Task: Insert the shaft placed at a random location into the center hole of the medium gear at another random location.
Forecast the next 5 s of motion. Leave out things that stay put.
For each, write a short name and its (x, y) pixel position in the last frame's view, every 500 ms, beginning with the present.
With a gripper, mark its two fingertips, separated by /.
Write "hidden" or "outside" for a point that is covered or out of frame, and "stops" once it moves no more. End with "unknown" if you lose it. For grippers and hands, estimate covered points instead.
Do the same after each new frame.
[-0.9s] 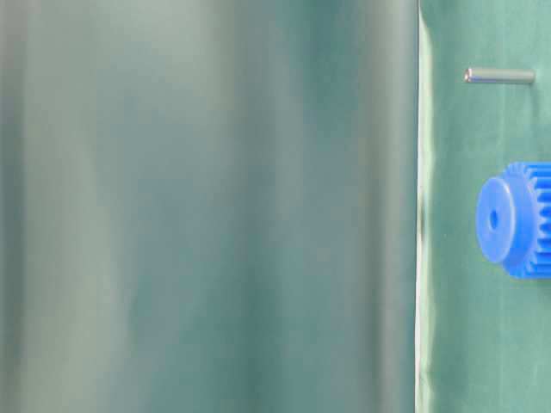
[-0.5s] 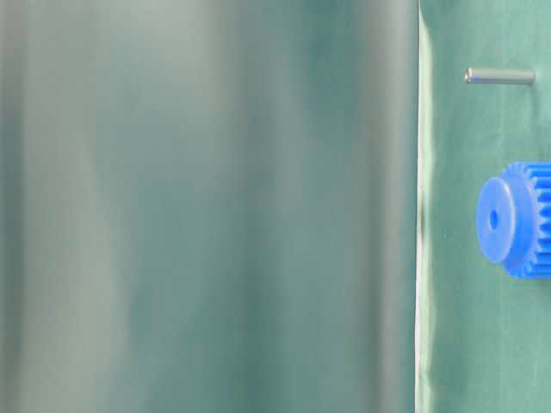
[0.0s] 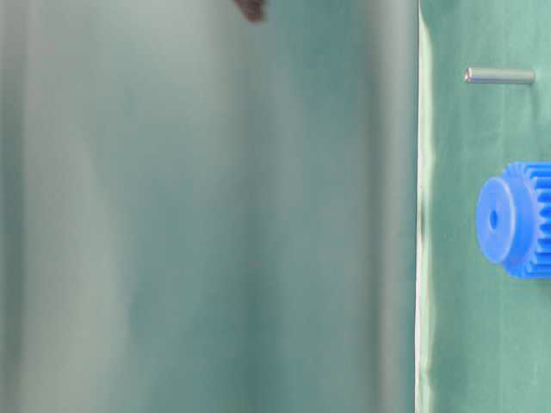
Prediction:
silver metal shaft: (500, 76) (500, 76) (500, 76) (496, 77) (489, 78) (473, 80) (443, 80) (431, 112) (432, 167) (434, 223) (463, 221)
black robot gripper: (259, 20)/(254, 18) (387, 56)/(368, 58) (452, 75)/(427, 72) (474, 84)/(453, 80) (467, 88)/(455, 84) (451, 90)/(446, 87) (421, 91)/(416, 88) (408, 123)/(404, 120) (409, 179)/(404, 175) (409, 234)/(405, 229) (438, 232)/(433, 228)

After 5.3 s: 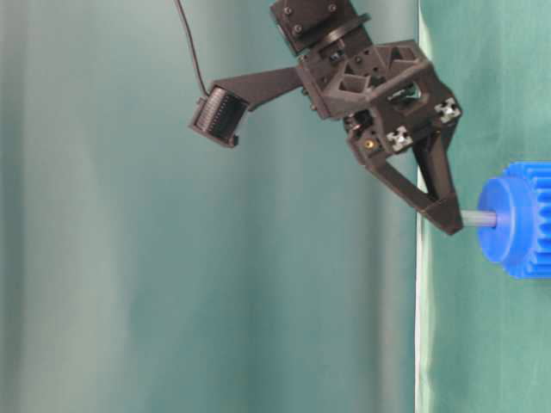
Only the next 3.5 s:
silver metal shaft: (480, 219) (512, 216) stops
black robot gripper: (455, 231)/(450, 226) (487, 228)/(482, 224) (488, 231)/(483, 226) (498, 236)/(475, 224) (439, 231)/(421, 219) (382, 199)/(374, 193) (366, 133)/(355, 134) (361, 73)/(345, 81)

